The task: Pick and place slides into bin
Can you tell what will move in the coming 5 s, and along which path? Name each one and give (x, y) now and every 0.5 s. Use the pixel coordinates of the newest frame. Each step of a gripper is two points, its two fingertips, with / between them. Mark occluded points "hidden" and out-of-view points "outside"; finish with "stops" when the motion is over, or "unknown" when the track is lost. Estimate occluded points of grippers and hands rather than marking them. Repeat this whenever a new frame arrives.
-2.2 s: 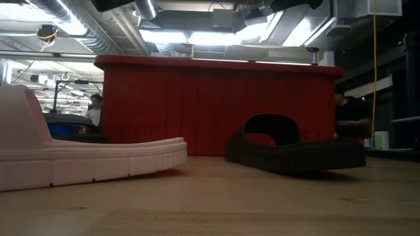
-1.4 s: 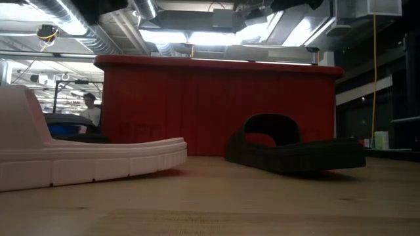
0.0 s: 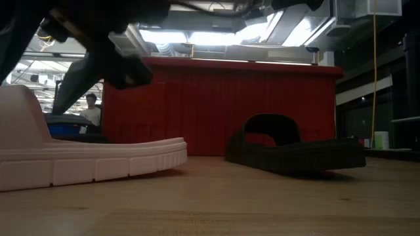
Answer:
pink slide sandal: (69, 149) (67, 149) (83, 94) (99, 39) (168, 7) (187, 1) (202, 4) stops
robot's left gripper: (54, 111)/outside (25, 108)/outside (8, 90)/(6, 89) (125, 8)/(125, 8) outside outside outside outside outside outside outside

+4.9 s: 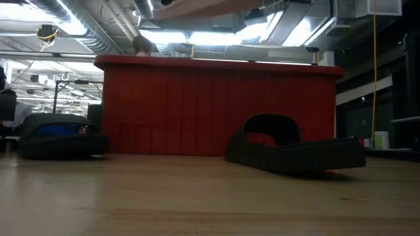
pink slide sandal: (205, 3) (205, 7) (214, 10) (219, 39) (225, 54) hidden hidden hidden hidden hidden hidden
robot's right gripper: outside outside outside (226, 13)/(226, 13) (228, 35)/(228, 35) (231, 62)/(231, 62) (237, 80)/(237, 80) (236, 96)/(236, 95) (237, 105)/(237, 105) (236, 111)/(236, 111) (241, 114)/(242, 113)

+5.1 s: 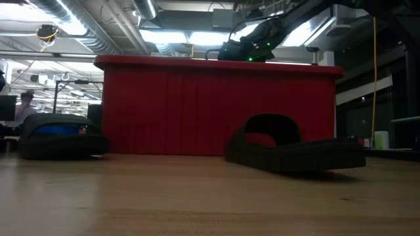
robot's right gripper: (242, 114)/(242, 113) (242, 115)/(244, 112) (242, 116)/(244, 112) (247, 110)/(249, 106) (241, 93)/(243, 90) (231, 73)/(232, 72) (208, 58)/(208, 58) (206, 12)/(207, 12) outside outside outside

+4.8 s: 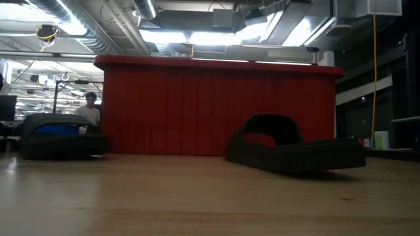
robot's left gripper: outside outside outside outside outside outside outside outside (224, 10)/(224, 10) (244, 0)/outside (261, 69)/(265, 67)
robot's right gripper: outside outside outside outside outside outside (302, 6)/(303, 6) (308, 4)/(308, 4) (313, 6)/(314, 6) stops

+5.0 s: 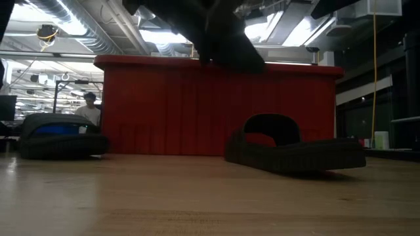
black slide sandal: (290, 147) (290, 147) (290, 147) (285, 147) (258, 145) (238, 141) (229, 59) (223, 3) hidden hidden hidden
robot's left gripper: (261, 69)/(265, 67) (280, 45)/(286, 40) (266, 74)/(275, 73) (254, 113)/(262, 121) (236, 124)/(240, 132) (240, 123)/(240, 123) (245, 52)/(245, 52) outside outside outside outside
robot's right gripper: (313, 6)/(313, 6) (313, 6)/(314, 6) (313, 5)/(313, 6) (312, 5)/(312, 5) (312, 5)/(312, 5) (312, 5)/(312, 5) outside outside outside outside outside

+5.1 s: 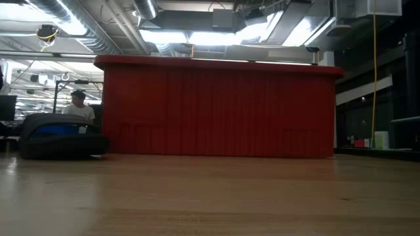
black slide sandal: hidden hidden hidden hidden (151, 0) (171, 3) (202, 15) (202, 32) (202, 45) hidden hidden
robot's right gripper: outside outside outside outside outside outside outside (207, 8)/(207, 8) (207, 23)/(207, 23) (207, 54)/(207, 53) (205, 74)/(205, 74)

